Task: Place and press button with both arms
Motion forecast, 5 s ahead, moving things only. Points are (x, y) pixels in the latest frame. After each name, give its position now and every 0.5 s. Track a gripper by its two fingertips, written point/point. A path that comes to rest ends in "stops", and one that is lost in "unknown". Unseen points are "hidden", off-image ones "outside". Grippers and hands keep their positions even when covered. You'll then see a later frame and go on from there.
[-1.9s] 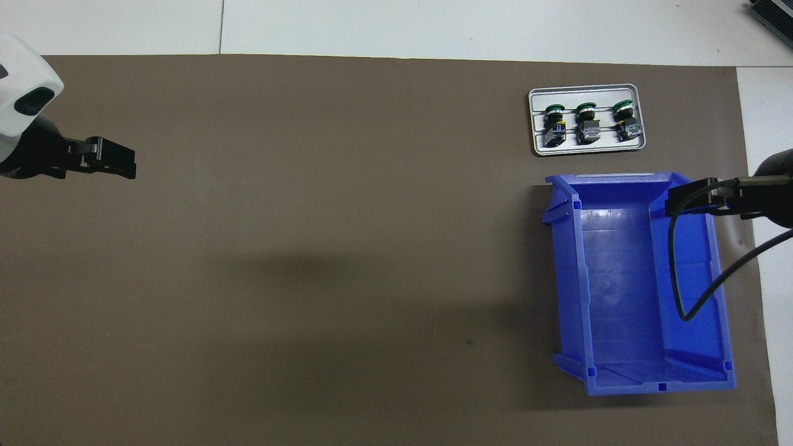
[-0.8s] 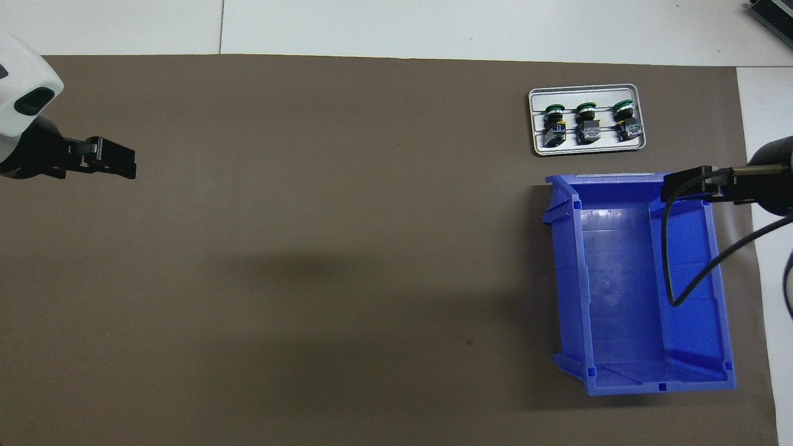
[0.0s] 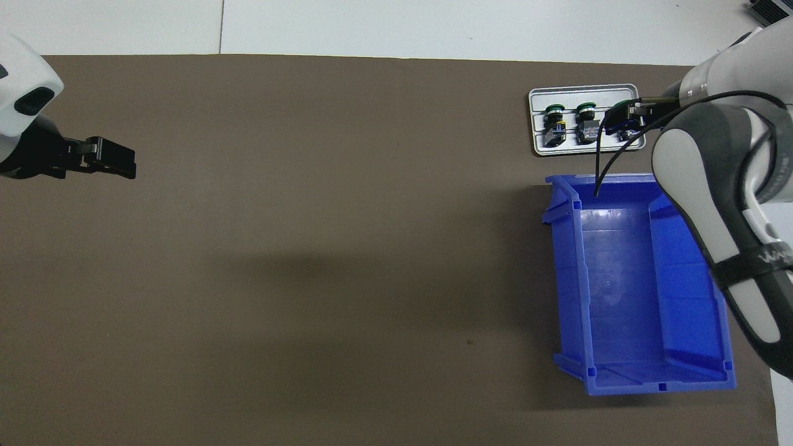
robot's right gripper: (661, 132)/(610, 130) (634, 127)/(594, 127) (611, 126)/(577, 128) (604, 125)/(574, 126) (594, 127)/(577, 128) (602, 114)/(584, 113) (561, 117)/(543, 108) (473, 143)/(462, 126) (402, 175)/(398, 155) (353, 213)/(354, 193) (337, 234)/(337, 215)

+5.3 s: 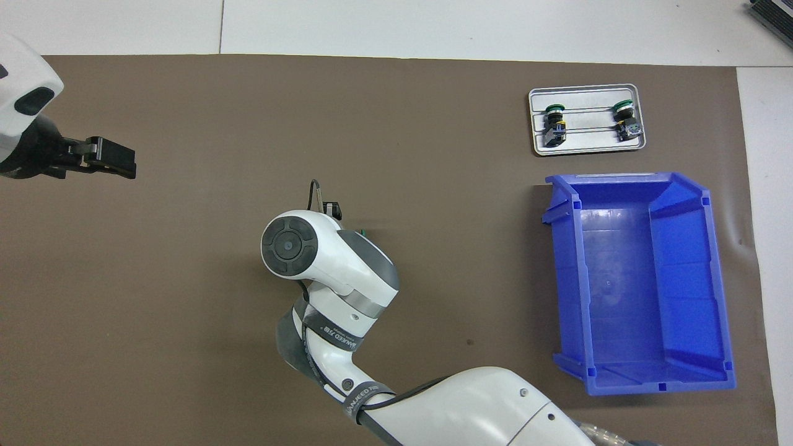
robot's left gripper: (127, 169)/(60, 170) (127, 169)/(60, 170) (127, 169)/(60, 170) (127, 169)/(60, 170) (127, 169)/(60, 170) (133, 171)/(66, 170) (136, 172)/(69, 171) (199, 187)/(142, 163) (286, 225)/(250, 182) (333, 247)/(309, 200) (361, 265)/(347, 220)
robot's right gripper: (337, 247)/(337, 228) (337, 254)/(336, 210) (400, 225)/(392, 174) (497, 214)/(475, 166) (605, 200)/(564, 164) (697, 198)/(640, 178) (748, 191)/(679, 178) (749, 192)/(680, 185) (747, 180)/(679, 173) (745, 174)/(676, 168) (745, 188)/(675, 182)

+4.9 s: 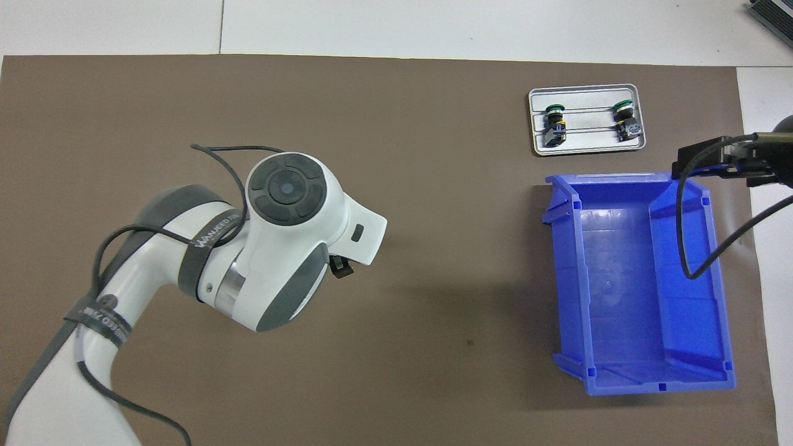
robot's left gripper: (353, 264)/(338, 219) (363, 268)/(350, 225) (362, 275)/(351, 233) (365, 274)/(354, 232) (365, 272)/(353, 233) (363, 266)/(353, 234) (362, 264)/(354, 236) (361, 259)/(354, 240) (361, 257)/(353, 240) (361, 236)/(351, 220) (377, 201)/(363, 187)
robot's right gripper: (745, 186)/(675, 180) (742, 195)/(672, 190) (737, 202)/(670, 196) (731, 204)/(664, 199) stops

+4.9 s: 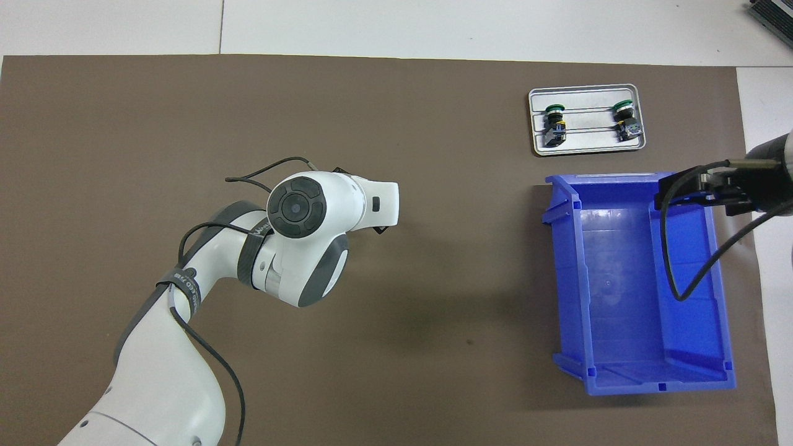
green push button: hidden hidden (310, 153) (262, 149) (218, 151) (200, 174) (224, 201) (267, 216) (305, 232) (317, 247) (329, 261)
robot's left gripper: (379, 206)/(366, 192) (353, 175)/(337, 164) (323, 148)/(305, 138) (291, 140)/(273, 130) (235, 145)/(220, 134) (209, 172)/(198, 159) (233, 207)/(223, 195) (279, 213)/(266, 201) (317, 226)/(304, 215) (345, 235)/(333, 223) (348, 255)/(337, 241)

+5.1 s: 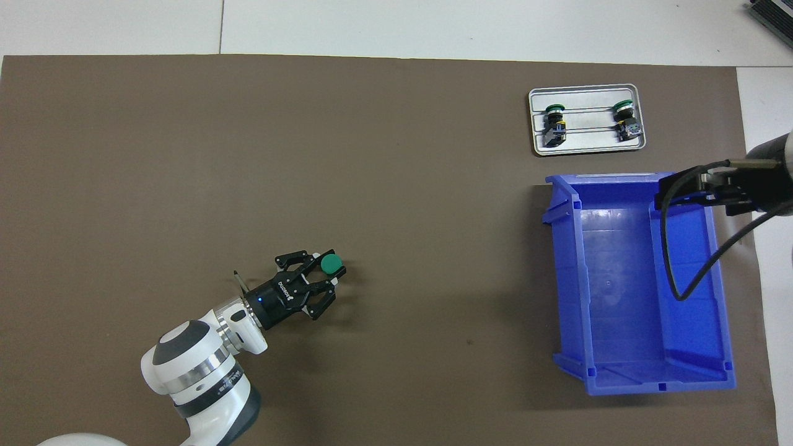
robot's left gripper: (345, 264)/(334, 249) (338, 272)/(327, 257) (339, 279)/(321, 255) (338, 285)/(315, 253) (344, 289)/(320, 255) (347, 292)/(323, 257) (338, 279)/(313, 248) (349, 273)/(323, 243) (345, 264)/(318, 236) (327, 184)/(292, 168) (285, 99)/(257, 103)

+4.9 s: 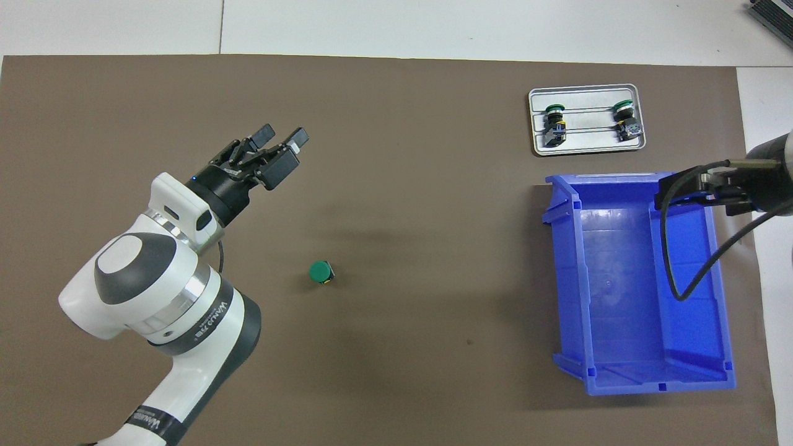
robot's left gripper: (295, 119)/(265, 118) (235, 51)/(220, 70) (110, 37)/(105, 69) (273, 171)/(234, 175) (322, 262)/(321, 262) (318, 267)/(318, 267) (317, 274)/(316, 274) (319, 277)/(319, 277) (318, 272)/(317, 272) (283, 231)/(282, 231) (194, 188)/(166, 191)
robot's right gripper: (726, 207)/(660, 202) (726, 207)/(660, 202) (726, 207)/(660, 202) (726, 207)/(660, 202) (726, 207)/(660, 202) (726, 207)/(660, 202) (726, 207)/(660, 202) (726, 207)/(660, 202) (739, 207)/(673, 200) (706, 208)/(642, 196) (596, 224)/(538, 196)

